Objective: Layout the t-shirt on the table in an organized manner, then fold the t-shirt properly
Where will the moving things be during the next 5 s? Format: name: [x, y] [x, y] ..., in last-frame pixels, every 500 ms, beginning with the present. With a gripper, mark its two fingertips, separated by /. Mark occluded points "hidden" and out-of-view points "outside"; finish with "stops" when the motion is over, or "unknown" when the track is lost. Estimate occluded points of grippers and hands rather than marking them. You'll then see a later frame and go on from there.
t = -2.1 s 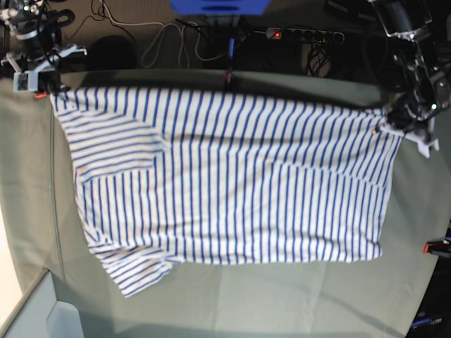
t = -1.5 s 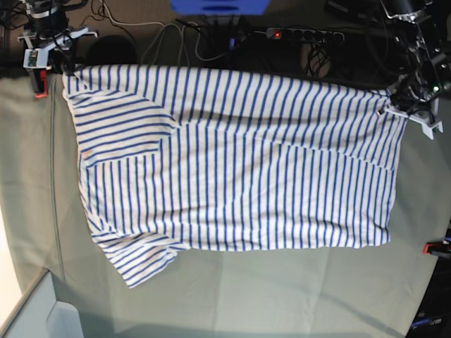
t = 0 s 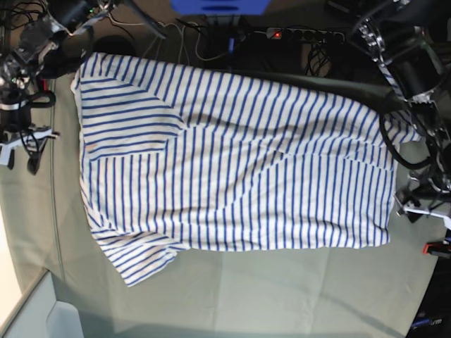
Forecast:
blue and white striped t-shirt: [225, 163] [225, 163] [225, 163] [225, 163] [225, 163] [225, 163] [225, 163] [225, 163] [226, 159] [226, 154] [227, 151]
robot's left gripper: [424, 192]/[404, 209] [394, 201]/[373, 215] [389, 116]/[368, 130] [382, 95]/[361, 108] [402, 124]/[382, 138] [412, 196]/[395, 215] [395, 208]/[374, 219] [387, 216]/[368, 221] [383, 217]/[382, 217] [386, 209]/[385, 209] [396, 178]/[382, 183]
robot's right gripper: [35, 168]/[15, 163] [37, 166]/[19, 161] [39, 157]/[21, 152] [35, 157]/[17, 152] [36, 149]/[17, 145] [36, 183]/[17, 179] [66, 221]/[46, 219] [93, 216]/[75, 215] [97, 215]/[96, 215] [79, 171]/[78, 171] [67, 167]/[48, 168]

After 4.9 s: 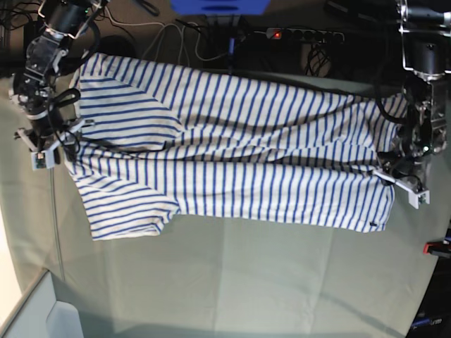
robot's left gripper: [392, 178]/[383, 180] [419, 196]/[401, 209] [395, 221]/[375, 231] [374, 229]/[371, 230] [375, 228]/[374, 229] [376, 227]/[375, 228] [377, 227]/[376, 227] [377, 220]/[375, 220] [390, 237]/[389, 238] [388, 232]/[386, 233] [388, 230]/[387, 230]
robot's right gripper: [73, 158]/[60, 159] [67, 202]/[47, 202] [82, 218]/[63, 218] [81, 216]/[62, 216] [96, 219]/[79, 219] [104, 204]/[87, 205] [102, 204]/[85, 205] [90, 215]/[89, 215] [80, 230]/[79, 230] [101, 204]/[84, 205] [91, 208]/[90, 208]

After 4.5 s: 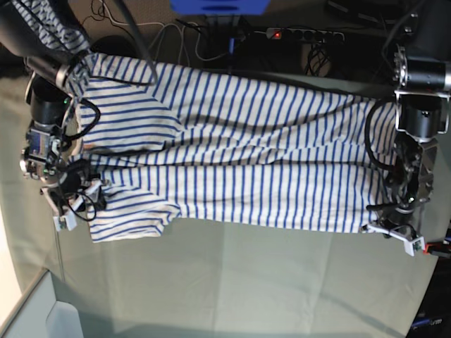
blue and white striped t-shirt: [228, 152] [229, 158] [229, 164] [230, 166] [229, 147] [229, 132] [230, 128] stops
robot's left gripper: [388, 232]/[386, 233] [388, 230]/[387, 230] [392, 266]/[391, 266] [410, 265]/[409, 265] [411, 218]/[410, 219] [424, 178]/[424, 178] [423, 169]/[423, 169] [418, 147]/[417, 147] [427, 137]/[408, 150] [415, 140]/[390, 155] [404, 147]/[379, 161]
robot's right gripper: [101, 204]/[84, 205] [91, 208]/[90, 208] [70, 249]/[69, 249] [72, 245]/[70, 245] [79, 187]/[78, 187] [79, 132]/[78, 132] [104, 100]/[103, 100] [95, 95]/[92, 96] [82, 88]/[65, 90] [78, 90]/[62, 91] [78, 90]/[61, 90]

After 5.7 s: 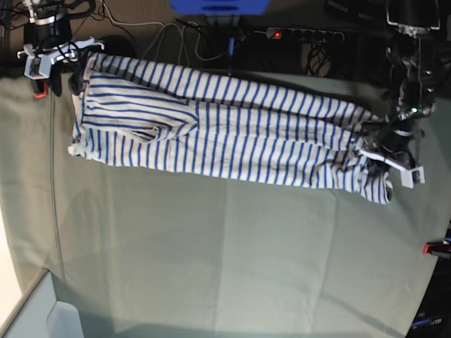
blue and white striped t-shirt: [223, 127] [199, 124] [187, 123] [186, 123] [186, 123] [186, 123] [186, 123] [187, 123] [193, 125] [208, 129] [220, 135]
robot's left gripper: [377, 173]/[372, 174] [272, 158]/[266, 158] [219, 157]/[214, 155] [216, 154]/[194, 144] [260, 177]/[239, 172] [199, 134]/[184, 124] [203, 151]/[186, 138] [339, 176]/[320, 173] [396, 172]/[378, 174] [399, 167]/[381, 169] [427, 161]/[410, 165]
robot's right gripper: [78, 90]/[61, 90] [78, 91]/[61, 91] [77, 90]/[61, 90] [77, 90]/[61, 90] [78, 92]/[61, 92] [82, 100]/[56, 99] [94, 110]/[67, 108] [103, 109]/[80, 107] [104, 115]/[100, 115] [150, 131]/[146, 133] [179, 165]/[174, 166]

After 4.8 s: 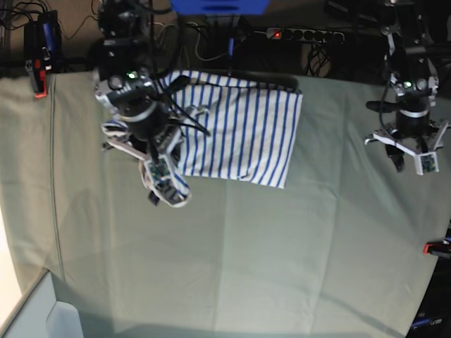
blue and white striped t-shirt: [215, 134] [229, 137] [239, 137] [242, 137] [245, 136] [245, 136] [245, 136] [242, 135] [240, 134] stops
robot's left gripper: [418, 164]/[401, 167] [438, 153]/[422, 158] outside/[438, 139] outside/[440, 136] outside/[440, 136] outside/[439, 138] outside/[439, 138] outside/[440, 137] outside/[429, 141] [447, 132]/[422, 142] [374, 134]/[349, 146]
robot's right gripper: [173, 157]/[169, 158] [227, 164]/[223, 165] [265, 159]/[261, 161] [273, 164]/[269, 166] [306, 146]/[286, 159] [226, 197]/[201, 205] [233, 140]/[228, 142] [267, 91]/[264, 96] [227, 132]/[223, 135] [204, 133]/[200, 136] [204, 138]/[199, 141]

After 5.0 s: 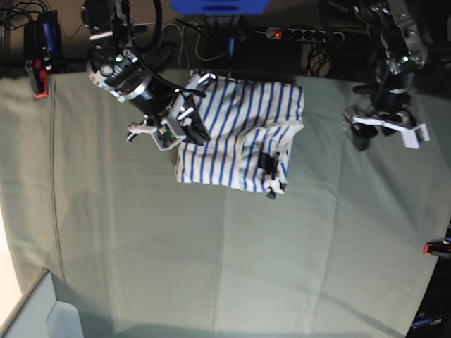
blue and white striped t-shirt: [238, 134] [238, 134] [238, 134] [239, 135] [227, 144] [207, 152] [195, 157] stops
robot's left gripper: [380, 133]/[357, 146] [323, 141]/[283, 149] [304, 137]/[268, 145] [283, 145]/[279, 146] [243, 192]/[239, 189] [188, 190]/[186, 185] [196, 217]/[183, 189] [229, 266]/[208, 242] [396, 155]/[395, 154] [373, 31]/[373, 31] [325, 23]/[325, 23]
robot's right gripper: [205, 138]/[201, 141] [194, 140]/[190, 143] [194, 135]/[190, 138] [194, 132]/[189, 135] [114, 159]/[109, 160] [84, 137]/[79, 137] [85, 128]/[81, 128] [84, 107]/[79, 108] [84, 51]/[83, 51] [132, 3]/[131, 3] [144, 10]/[143, 10]

